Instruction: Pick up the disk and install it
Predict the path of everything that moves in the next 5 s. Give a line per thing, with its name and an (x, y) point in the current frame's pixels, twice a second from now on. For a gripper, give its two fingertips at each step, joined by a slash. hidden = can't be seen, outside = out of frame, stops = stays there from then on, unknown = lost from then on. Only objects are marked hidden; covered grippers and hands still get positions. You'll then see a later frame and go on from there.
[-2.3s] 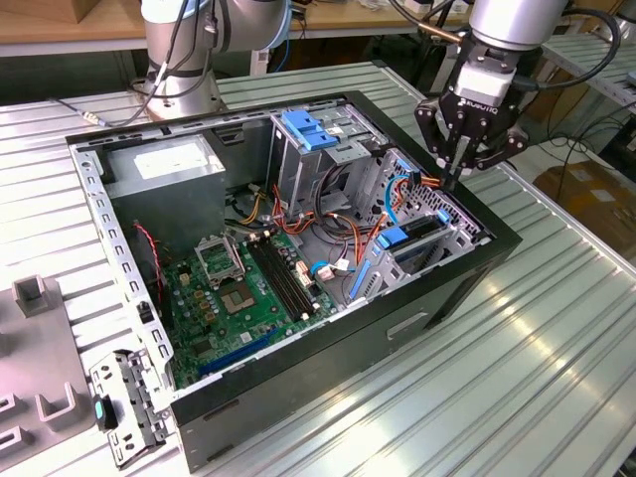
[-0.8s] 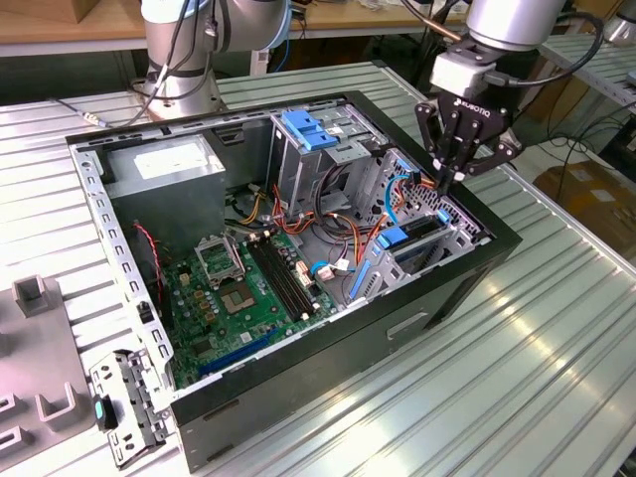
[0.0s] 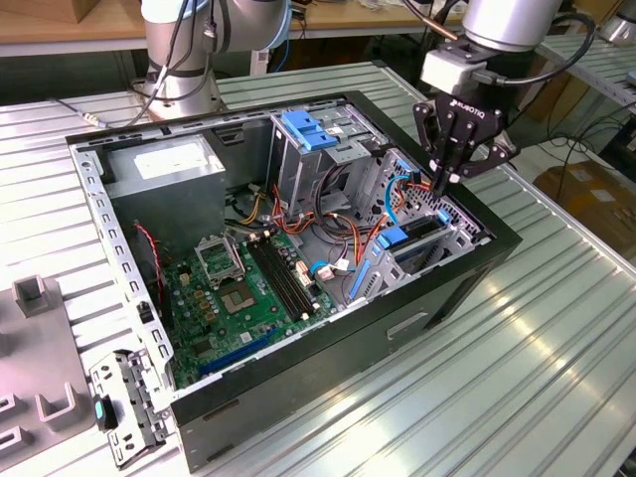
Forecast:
black power connector with multicoloured wires: (435, 193) (433, 194) (429, 196) (429, 203) (429, 205) (427, 206) (425, 207) (425, 208) stops
gripper: (439, 187)/(443, 190) (437, 189)/(441, 192) (434, 191)/(438, 194) (433, 195)/(437, 198) (433, 198)/(437, 201) (429, 199)/(433, 202) (429, 200)/(433, 203) (428, 201)/(432, 205) (431, 204)/(434, 208) stops

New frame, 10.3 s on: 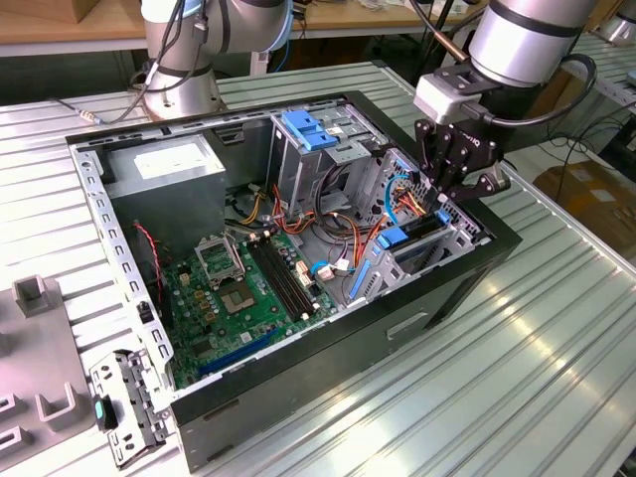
gripper: (432, 206)/(433, 206) (433, 205)/(433, 206) (433, 205)/(433, 205) (433, 205)/(433, 205) (428, 207)/(429, 207) (430, 200)/(430, 201) (434, 188)/(434, 189) (422, 173)/(422, 174) (417, 170)/(417, 170) (411, 167)/(414, 170) (408, 167)/(420, 175)

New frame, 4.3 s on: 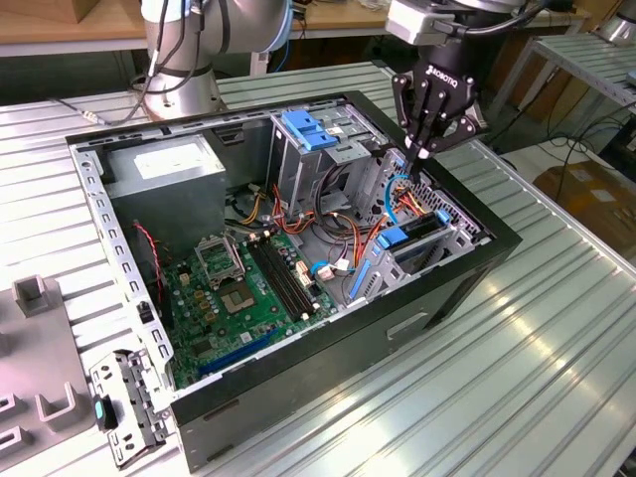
blue SATA cable connector: (414, 179) (414, 180) (413, 180) (412, 183) (412, 190) (412, 196) (412, 202) (411, 205) stops
gripper: (413, 168)/(413, 169) (408, 166)/(419, 174) (410, 171)/(421, 179) (414, 181)/(421, 186) (416, 186)/(420, 188) (409, 188)/(413, 191) (415, 200)/(419, 203) (417, 203)/(421, 206) (418, 206)/(422, 209) (415, 206)/(419, 209) (415, 210)/(419, 213)

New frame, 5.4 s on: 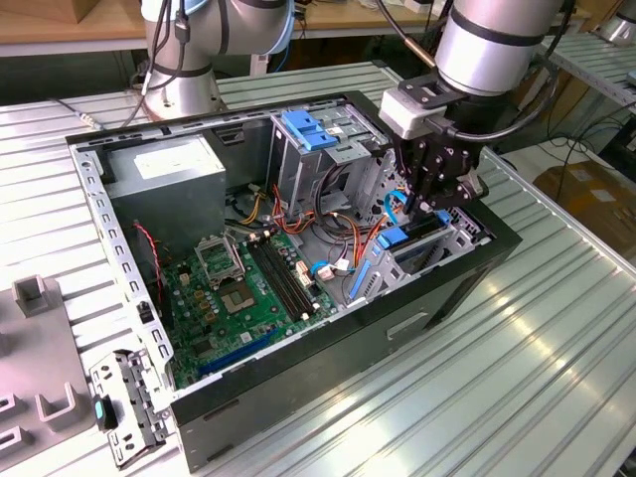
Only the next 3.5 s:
blue SATA cable connector: (410, 210) (411, 212) (411, 214) (410, 218) stops

